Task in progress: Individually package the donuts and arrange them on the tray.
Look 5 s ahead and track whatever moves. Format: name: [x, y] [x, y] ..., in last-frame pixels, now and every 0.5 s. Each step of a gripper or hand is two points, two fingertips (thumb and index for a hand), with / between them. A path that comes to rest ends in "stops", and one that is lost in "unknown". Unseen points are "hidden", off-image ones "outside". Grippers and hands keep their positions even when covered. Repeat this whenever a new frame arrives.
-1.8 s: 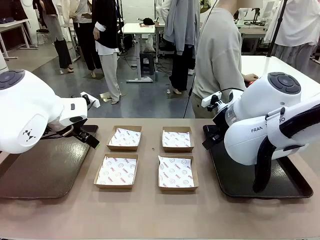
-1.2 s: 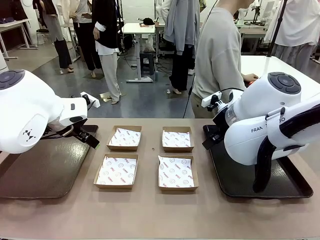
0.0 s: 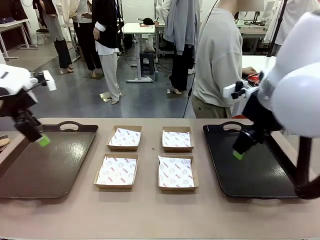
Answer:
chocolate sprinkled donut: hidden [269, 74] [266, 78] [247, 80] [212, 82] [177, 83] [168, 87] [164, 92] [161, 96] stops
yellow frosted donut: hidden hidden [262, 85] [232, 84] [194, 82] [156, 80] [143, 84] [138, 89] [132, 94] stops
red frosted donut: [255, 79] [254, 74] [251, 75] [233, 75] [205, 75] [178, 76] [169, 79] [165, 83] [161, 86] stops
purple sprinkled donut: hidden [258, 81] [245, 81] [219, 77] [188, 75] [158, 73] [147, 76] [142, 80] [136, 84] [132, 86] [134, 85]
small black serving tray: [266, 81] [264, 79] [256, 83] [233, 83] [200, 83] [167, 83] [156, 86] [152, 90] [147, 95] stops
hand on the left: outside [266, 84]/[270, 88] [243, 86]/[246, 91] [214, 83]/[213, 89] [177, 80]/[175, 84] [140, 76]/[137, 79] [127, 79]/[124, 81] [120, 83]/[117, 86] [113, 88]/[109, 91] [109, 91]/[104, 94] [110, 91]/[106, 94]
hand on the right: [251, 74]/[257, 73] [254, 70]/[259, 70] [261, 73]/[266, 73] [250, 75]/[255, 75] [223, 79]/[227, 80] [195, 83]/[199, 85] [188, 87]/[192, 89] [186, 90]/[190, 93] [183, 94]/[188, 97] stops
robot's left gripper: [44, 144]/[37, 128] [25, 151]/[20, 133] [31, 151]/[26, 137] [27, 123]/[30, 135] [6, 107]/[9, 128] outside outside stops
robot's right gripper: [260, 144]/[239, 157] [272, 152]/[250, 167] [267, 152]/[245, 161] [291, 130]/[283, 109] outside outside outside stops

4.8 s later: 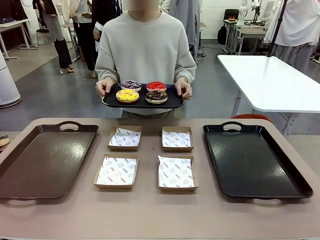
chocolate sprinkled donut: [157, 97] [163, 95] [168, 94] [170, 93] stops
yellow frosted donut: [127, 96] [135, 94] [140, 93] [143, 92] stops
red frosted donut: [156, 87] [162, 86] [166, 84] [168, 84] stops
purple sprinkled donut: [131, 86] [138, 85] [142, 83] [145, 83] stops
small black serving tray: [143, 96] [150, 94] [155, 93] [157, 92] stops
hand on the left: [107, 91]/[103, 94] [115, 91]/[111, 94] [121, 89]/[117, 92] [123, 88]/[119, 91] stops
hand on the right: [179, 94]/[184, 97] [185, 92]/[190, 95] [189, 91]/[193, 94] [190, 90]/[195, 93] stops
robot's right gripper: outside outside outside [277, 141]/[262, 121] [240, 149]/[214, 142] [231, 152]/[205, 147] [228, 154]/[202, 149] [228, 153]/[202, 148] [219, 161]/[193, 155] [209, 167]/[183, 165] [202, 174]/[188, 173]

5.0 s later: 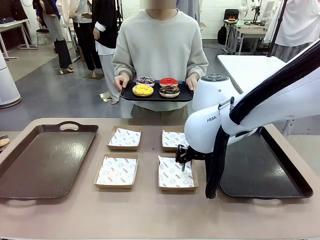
paper-lined cardboard box: [178, 173] [178, 173] [177, 173] [178, 159] [182, 125] [183, 101] stops
chocolate sprinkled donut: [170, 91] [169, 91] [169, 92] [169, 92] [170, 92] [169, 92] [167, 91] [165, 82] [165, 71] [179, 95] [182, 103]
yellow frosted donut: [143, 91] [143, 91] [142, 91] [143, 91] [143, 91] [142, 92] [140, 92] [141, 92] [143, 94] [147, 95] [151, 94]
red frosted donut: [169, 83] [168, 83] [168, 83] [168, 82] [169, 82] [168, 83] [167, 83] [167, 84] [169, 85] [171, 85] [175, 86]
purple sprinkled donut: [145, 82] [145, 82] [145, 82] [145, 82] [146, 82] [145, 83] [143, 82] [144, 83] [145, 85] [148, 85] [151, 85]
small black serving tray: [158, 91] [157, 91] [157, 91] [157, 91] [158, 91] [157, 91] [155, 91] [156, 92] [158, 94] [162, 94] [165, 94]
hand on the left: [124, 87]/[121, 91] [124, 87]/[121, 91] [124, 87]/[121, 91] [123, 86]/[120, 91] [123, 85]/[120, 91] [145, 71]/[154, 67] [162, 94]/[179, 89] [160, 83]/[176, 82] [159, 71]/[178, 68] [173, 95]/[192, 95] [168, 88]/[182, 84]
robot's right gripper: [202, 174]/[188, 173] [197, 175]/[190, 174] [194, 174]/[194, 174] [192, 165]/[192, 165] [201, 119]/[200, 119] [200, 98]/[200, 98] stops

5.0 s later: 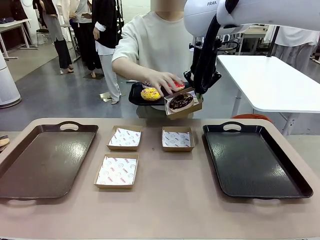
paper-lined cardboard box: [183, 103] [183, 103] [209, 100] [242, 123] [247, 141] [245, 147] [245, 146] [245, 146] [245, 146] [245, 149] [248, 166]
chocolate sprinkled donut: [182, 103] [182, 102] [206, 99] [237, 122] [242, 141] [241, 147] [241, 146] [241, 146] [241, 146] [241, 149] [243, 166]
yellow frosted donut: [151, 94] [150, 96] [139, 97] [137, 97] [142, 94] [147, 91] stops
red frosted donut: [175, 86] [174, 87] [164, 89] [162, 88] [167, 86] [171, 84] stops
purple sprinkled donut: [151, 85] [150, 86] [140, 89] [138, 88] [143, 85] [148, 83] stops
small black serving tray: [165, 94] [163, 95] [153, 97] [152, 96] [157, 94] [162, 91] stops
hand on the left: [168, 88]/[182, 84] [127, 93]/[125, 100] [120, 94]/[115, 97] [118, 93]/[114, 97] [123, 90]/[119, 93] [128, 87]/[124, 91] [130, 86]/[126, 89] stops
hand on the right: outside outside [186, 93]/[190, 95] [186, 94]/[190, 96] [191, 92]/[194, 95] [195, 90]/[198, 93] stops
robot's left gripper: outside outside outside [35, 110]/[14, 122] [78, 131]/[52, 133] [104, 155]/[78, 154] [112, 167]/[88, 167] [113, 168]/[89, 167] [113, 168]/[89, 167] [111, 170]/[87, 169] [112, 172]/[88, 171]
robot's right gripper: [199, 98]/[199, 98] [199, 98]/[199, 98] [224, 95]/[224, 95] [264, 117]/[264, 117] [264, 141]/[263, 141] [262, 144]/[262, 144] [262, 144]/[262, 144] [262, 144]/[262, 144] [262, 144]/[262, 144] [262, 146]/[262, 146] [265, 163]/[265, 162]

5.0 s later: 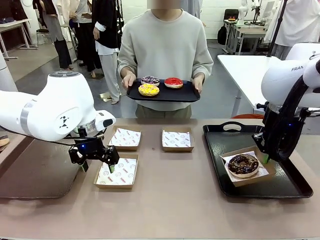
paper-lined cardboard box: [248, 166] [245, 169] [242, 171] [241, 170] [242, 174] stops
paper-lined cardboard box: [117, 171] [117, 171] [117, 171] [117, 171] [117, 171] [117, 171] [118, 171] [117, 166] [113, 145] [117, 125] [121, 114]
chocolate sprinkled donut: [243, 166] [240, 169] [238, 170] [237, 170] [237, 174] stops
hand on the left: [130, 86]/[126, 89] [130, 86]/[126, 89] [130, 86]/[126, 89] [130, 86]/[126, 89] [130, 86]/[126, 89] [130, 85]/[126, 89] [130, 85]/[126, 88] [129, 84]/[125, 88] [129, 80]/[124, 85] [134, 72]/[128, 82] [155, 75]/[152, 82]
robot's left gripper: [112, 172]/[88, 171] [112, 173]/[88, 172] [112, 174]/[88, 173] [113, 173]/[89, 173] [107, 174]/[95, 174] [107, 174]/[97, 174] [103, 174]/[102, 174] [100, 169]/[100, 169] [95, 142]/[95, 142] [99, 124]/[99, 124] [103, 113]/[102, 113]
robot's right gripper: [265, 163]/[265, 162] [262, 168]/[262, 168] [259, 168]/[259, 168] [258, 168]/[258, 168] [265, 167]/[252, 166] [266, 168]/[249, 167] [272, 166]/[246, 164] [274, 156]/[252, 153] outside/[315, 126] outside outside

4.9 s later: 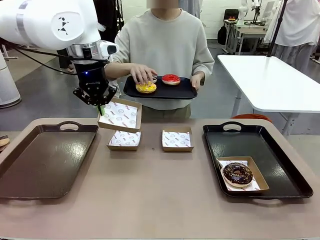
paper-lined cardboard box: [120, 115] [123, 111] [125, 109] [125, 109] [125, 110] [125, 110] [125, 110] [125, 110] [109, 103] [82, 114] [62, 125]
yellow frosted donut: [146, 88] [147, 88] [147, 82] [139, 79] [128, 109] [129, 110] [129, 110] [129, 111] [115, 104] [88, 115] [69, 126]
red frosted donut: [171, 79] [171, 80] [171, 80] [172, 82] [174, 82] [170, 82] [166, 83] [162, 84] [163, 82] [168, 81] [171, 80]
purple sprinkled donut: [147, 79] [148, 79] [149, 80] [149, 82] [150, 83] [147, 82] [142, 82] [138, 83] [139, 82] [144, 80] [148, 79]
small black serving tray: [161, 88] [161, 88] [161, 89] [162, 89] [165, 91] [161, 90] [155, 91] [151, 92] [152, 90] [157, 89] [161, 88]
hand on the left: [155, 74]/[152, 80] [154, 79]/[153, 86] [155, 77]/[153, 84] [149, 74]/[146, 79] [141, 101]/[143, 109] [141, 91]/[134, 94] [123, 84]/[118, 89] [117, 84]/[113, 89] [118, 85]/[114, 88] [124, 84]/[120, 88] [128, 83]/[124, 87]
hand on the right: [194, 87]/[198, 90] [194, 88]/[198, 91] [194, 88]/[198, 91] [195, 89]/[198, 91] [198, 88]/[202, 91] [194, 88]/[198, 91] [189, 89]/[193, 92] [186, 90]/[189, 93] [186, 89]/[189, 92] [191, 87]/[194, 90] [194, 86]/[198, 89]
robot's left gripper: [102, 114]/[102, 114] [107, 107]/[106, 107] [108, 107]/[107, 107] [108, 107]/[107, 107] [108, 107]/[107, 107] [108, 107]/[107, 107] [108, 107]/[107, 107] [108, 107]/[107, 107] [96, 101]/[96, 101] [55, 111]/[55, 111] [44, 124]/[44, 124]
robot's right gripper: outside outside outside outside outside outside outside outside outside [283, 95]/[271, 74] [247, 98]/[229, 83]

